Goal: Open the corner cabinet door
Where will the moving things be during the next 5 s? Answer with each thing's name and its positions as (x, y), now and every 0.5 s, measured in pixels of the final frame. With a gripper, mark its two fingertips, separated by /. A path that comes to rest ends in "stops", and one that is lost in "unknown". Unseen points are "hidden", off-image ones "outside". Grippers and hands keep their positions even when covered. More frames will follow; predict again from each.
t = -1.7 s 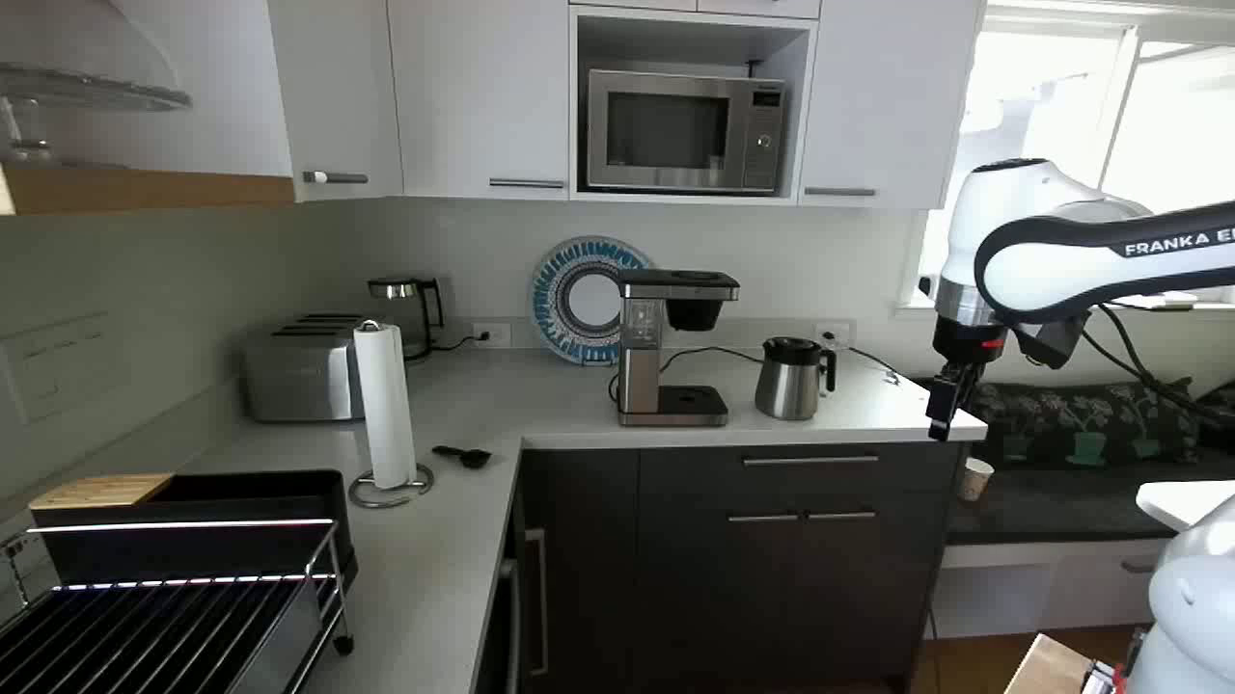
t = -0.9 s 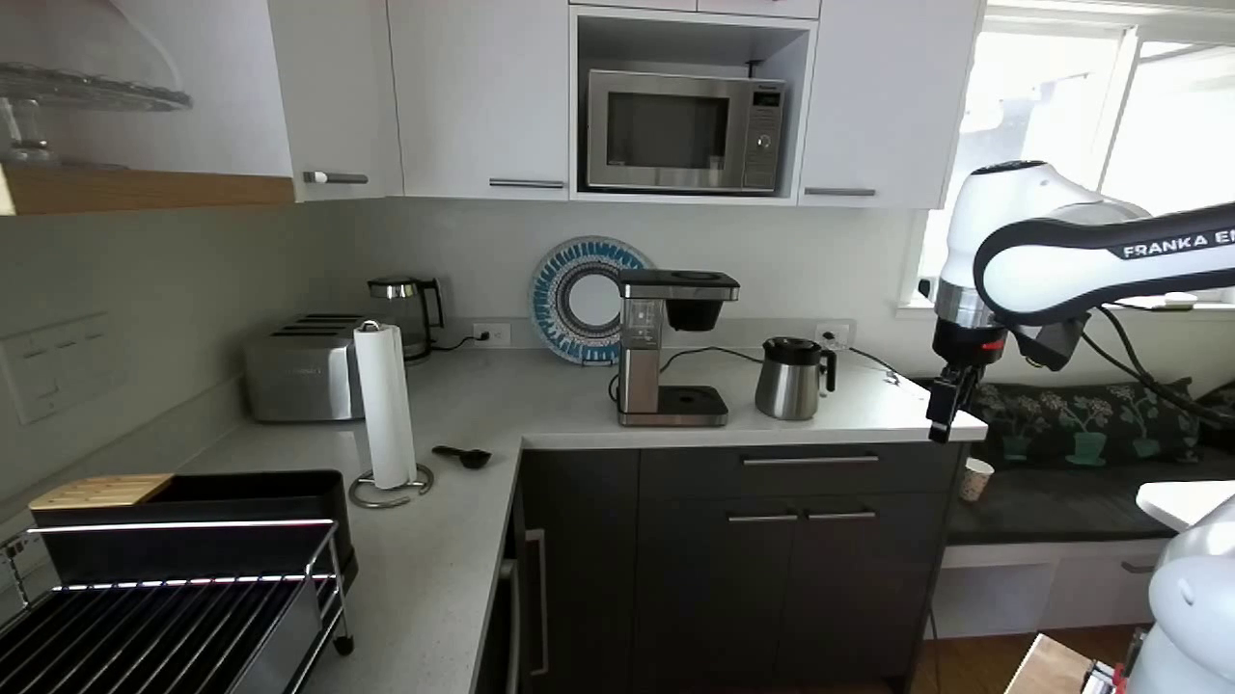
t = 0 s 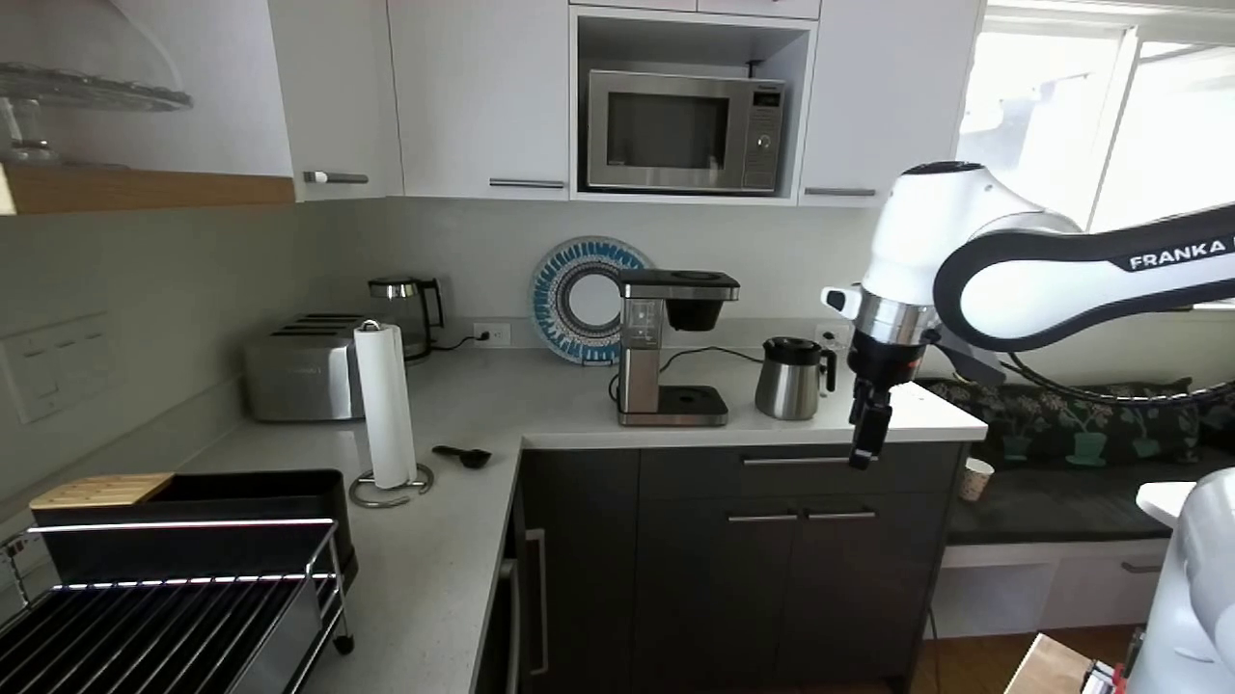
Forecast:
gripper: (857, 424)/(858, 464) (742, 454)/(754, 499) (669, 450)/(680, 486) (649, 450)/(659, 485) (615, 469)/(629, 504) (595, 487)/(611, 520) (573, 499)/(587, 530) (554, 510)/(565, 541) (548, 508)/(557, 538) (538, 520)/(544, 544) (532, 535)/(534, 544)

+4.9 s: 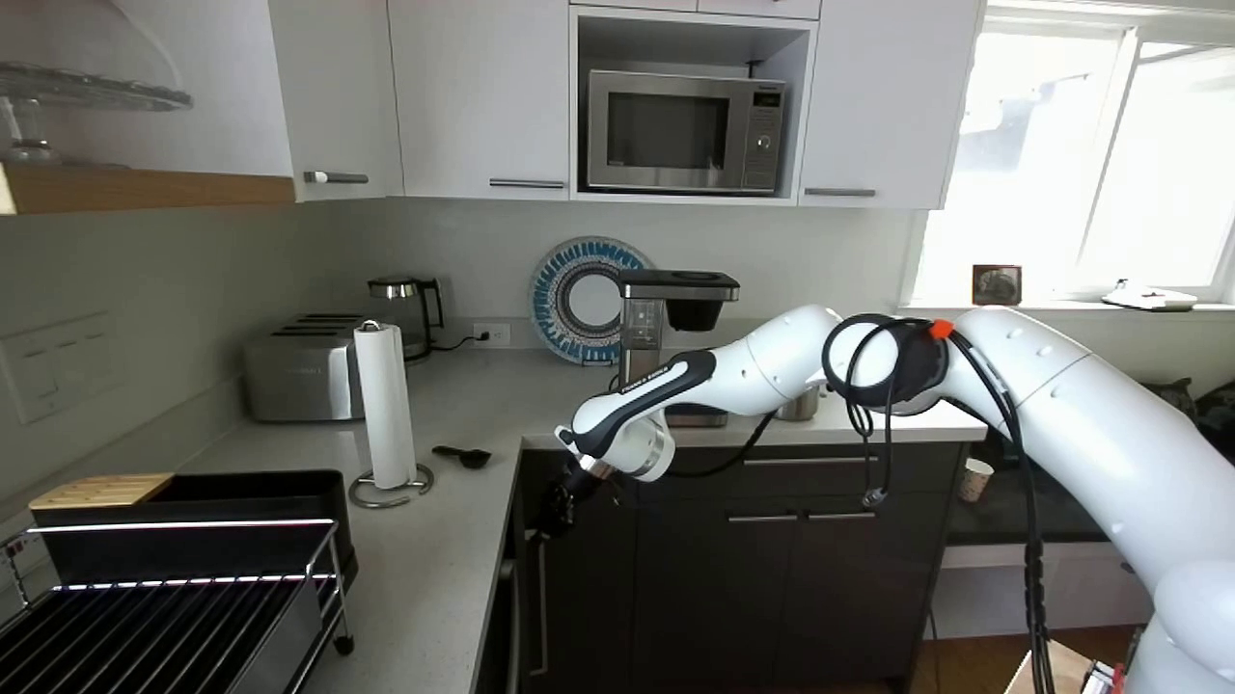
dark gray bifold cabinet door: (575, 571) (575, 572) (575, 573) (575, 577) (581, 584) (631, 595) (682, 605) (706, 608) (713, 606) (721, 603) (730, 599)
gripper: (533, 532)/(536, 544) (531, 537)/(533, 544) (556, 534)/(559, 541) (581, 544)/(586, 551) (616, 570)/(624, 577) (689, 590)/(699, 595) (754, 578)/(766, 580) (784, 569)/(795, 569) (783, 570)/(795, 570) (786, 556)/(797, 555) (808, 543)/(818, 541)

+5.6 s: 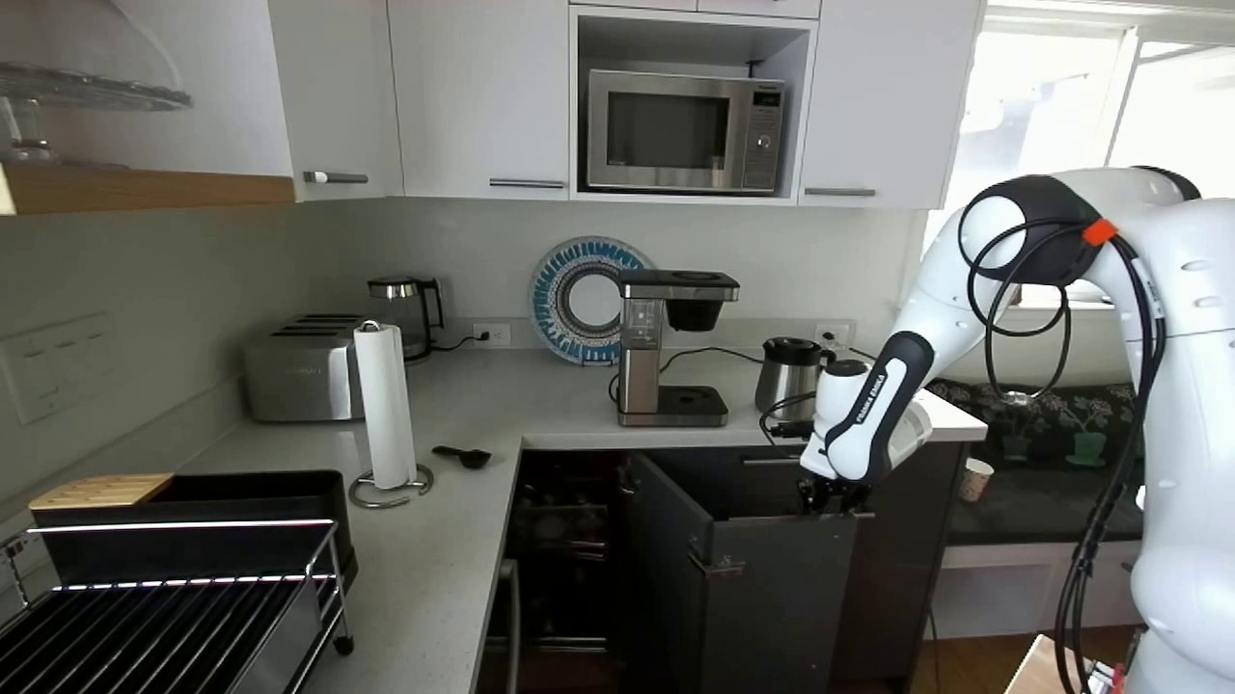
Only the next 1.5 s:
gripper: (819, 520)/(842, 518) (821, 488)/(865, 487) (814, 494)/(863, 503) (815, 469)/(870, 491)

